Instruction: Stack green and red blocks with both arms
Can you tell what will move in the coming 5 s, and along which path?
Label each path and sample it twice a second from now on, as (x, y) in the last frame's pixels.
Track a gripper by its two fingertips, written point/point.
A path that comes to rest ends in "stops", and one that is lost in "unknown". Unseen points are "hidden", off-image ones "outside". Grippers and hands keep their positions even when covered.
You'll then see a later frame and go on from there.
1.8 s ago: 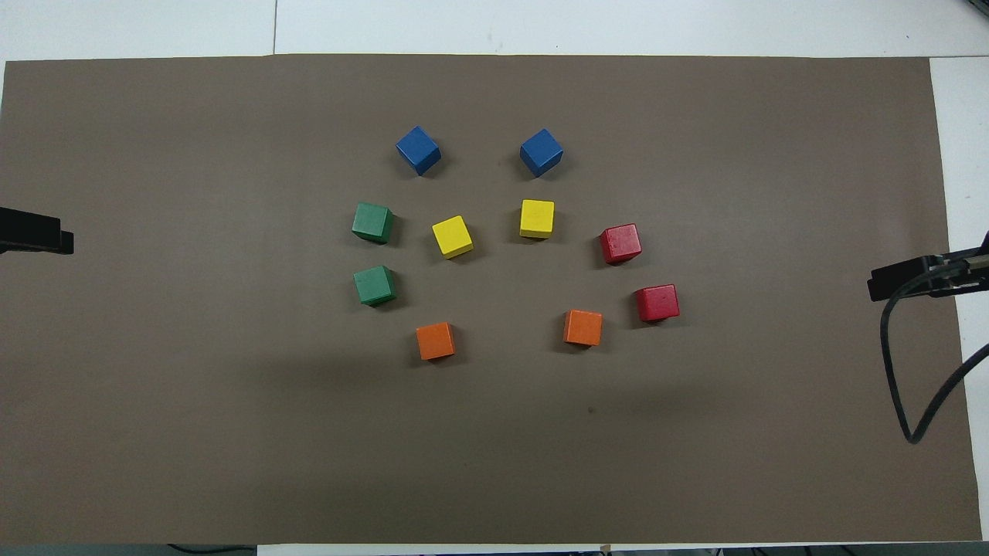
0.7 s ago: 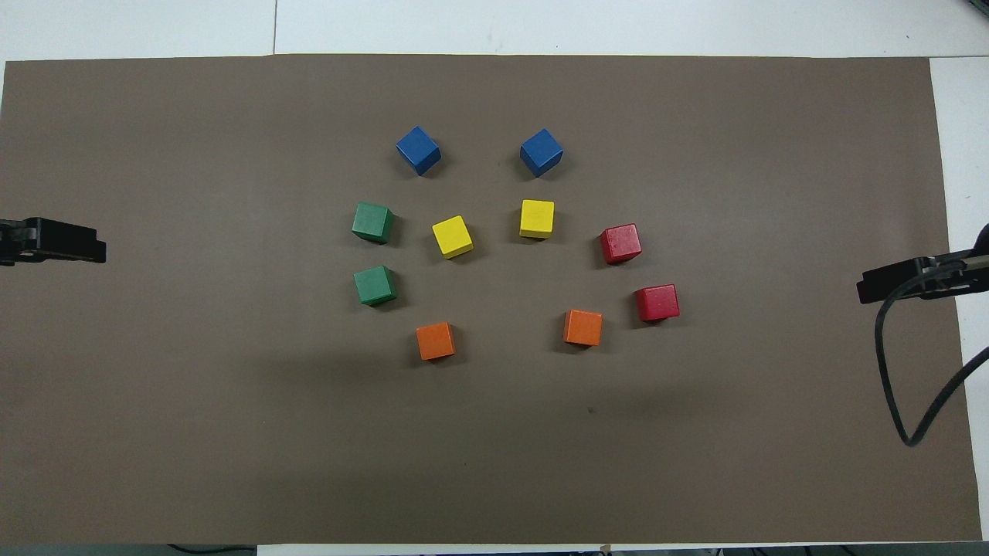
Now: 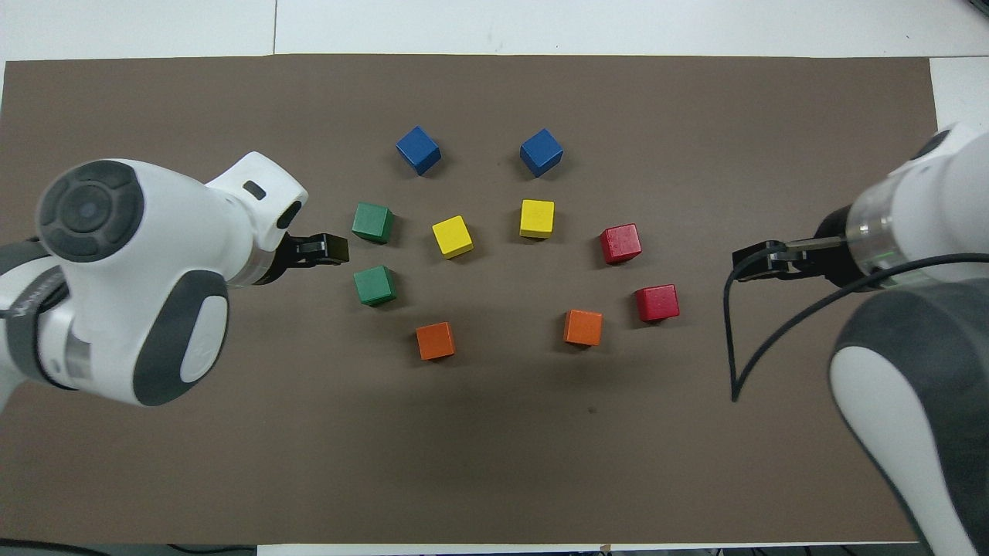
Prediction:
green block: (374, 286) (374, 286) hidden hidden (366, 273) (273, 264) (141, 265) (121, 276) (138, 279) stops
red block: (657, 303) (657, 303) (657, 303) (657, 303) (657, 303) (658, 301) (706, 270) (765, 240) (773, 242) (773, 244) hidden
robot's left gripper: (335, 253)/(270, 261) (392, 262)/(336, 274) (411, 275)/(359, 290) (406, 283)/(359, 297) (396, 287)/(367, 296) (305, 260)/(273, 270) (139, 276)/(105, 282) (140, 285)/(108, 289) (157, 287)/(127, 289) (157, 287)/(127, 288) (135, 266)/(78, 267)
robot's right gripper: (820, 268)/(740, 271) (740, 256)/(673, 259) (718, 264)/(657, 266) (695, 274)/(637, 273) (688, 287)/(633, 285) (681, 291)/(635, 290) (722, 260)/(689, 262) (793, 229)/(760, 229) (794, 230)/(761, 230) (807, 232)/(755, 232) (828, 216)/(761, 217)

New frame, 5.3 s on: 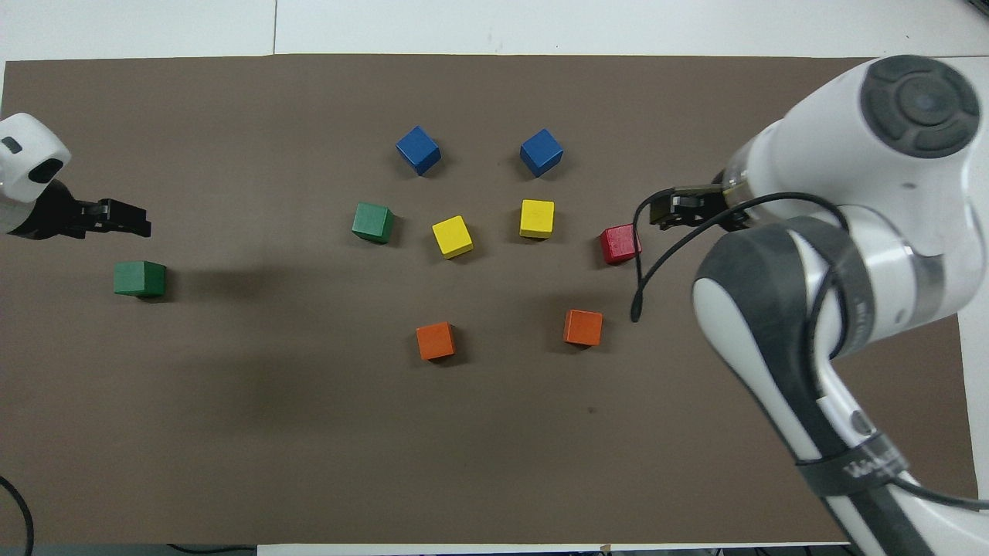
green block: (372, 222) (372, 222) (372, 222) (372, 222) (372, 222) (375, 224) (368, 220) (289, 200) (142, 223) (95, 251) (104, 260)
red block: (620, 242) (620, 242) (620, 242) (620, 242) (620, 242) (622, 242) (643, 232) (704, 198) (770, 192) (778, 206) (785, 218)
robot's left gripper: (139, 230)/(77, 232) (251, 198)/(191, 196) (351, 195)/(297, 185) (384, 207)/(333, 194) (407, 224)/(359, 208) (407, 237)/(360, 219) (394, 232)/(366, 222) (303, 195)/(270, 189) (155, 225)/(119, 223) (111, 255)/(77, 258) (125, 261)/(91, 263)
robot's right gripper: (741, 222)/(671, 220) (657, 221)/(594, 219) (657, 215)/(597, 218) (657, 221)/(600, 231) (650, 225)/(595, 234) (642, 233)/(598, 241) (654, 232)/(623, 236) (736, 184)/(699, 191) (797, 179)/(764, 193) (797, 193)/(766, 209) (802, 207)/(772, 223)

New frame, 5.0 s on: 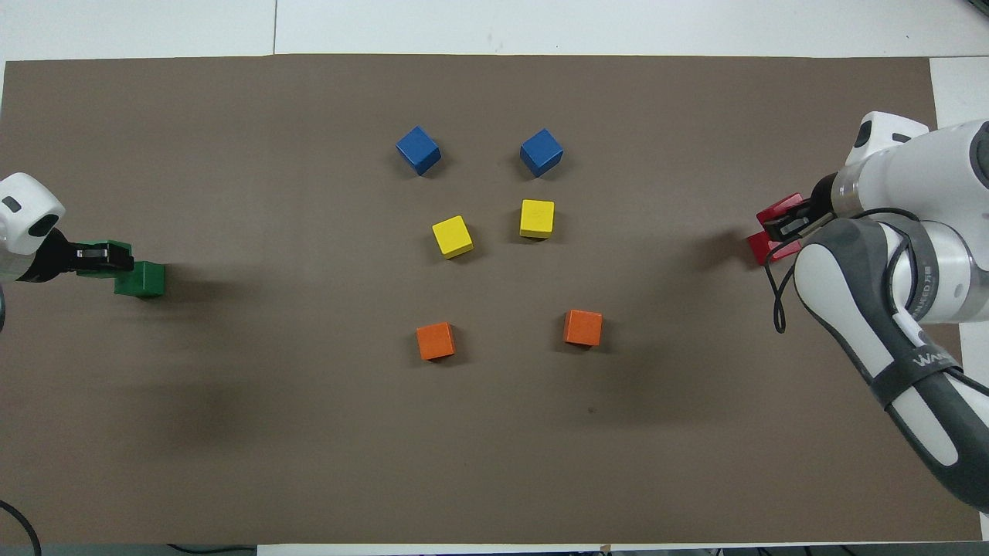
red block: (785, 218) (793, 227) (796, 236) stops
robot's left gripper: (124, 261)/(91, 263) (132, 265)/(99, 267) (135, 268)/(103, 271) (142, 266)/(86, 270) (92, 230)/(28, 234) (45, 216)/outside (39, 250)/outside (51, 255)/outside (67, 259)/outside stops
robot's right gripper: (802, 206)/(772, 223) (810, 217)/(780, 231) (809, 225)/(779, 239) (807, 231)/(777, 245) (807, 233)/(777, 248) (809, 231)/(779, 245) (812, 232)/(782, 246) (811, 233)/(782, 247) (811, 233)/(781, 247) (826, 227)/(774, 251) (865, 214)/(802, 233)

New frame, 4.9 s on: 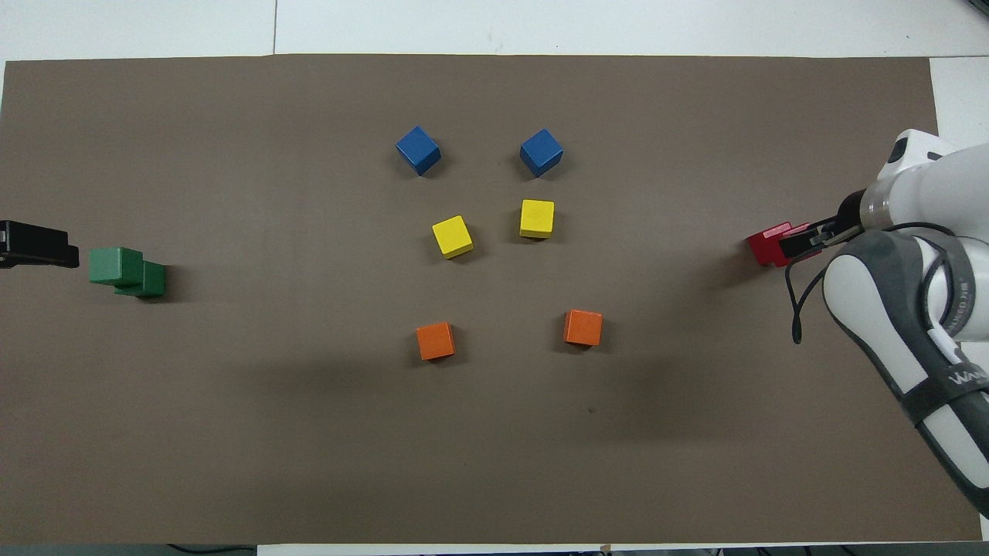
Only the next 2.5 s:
robot's right gripper: (843, 219)/(787, 242) (894, 253)/(814, 267) (956, 257)/(865, 269) (947, 252)/(859, 263) (925, 254)/(842, 263) (917, 242)/(836, 251)

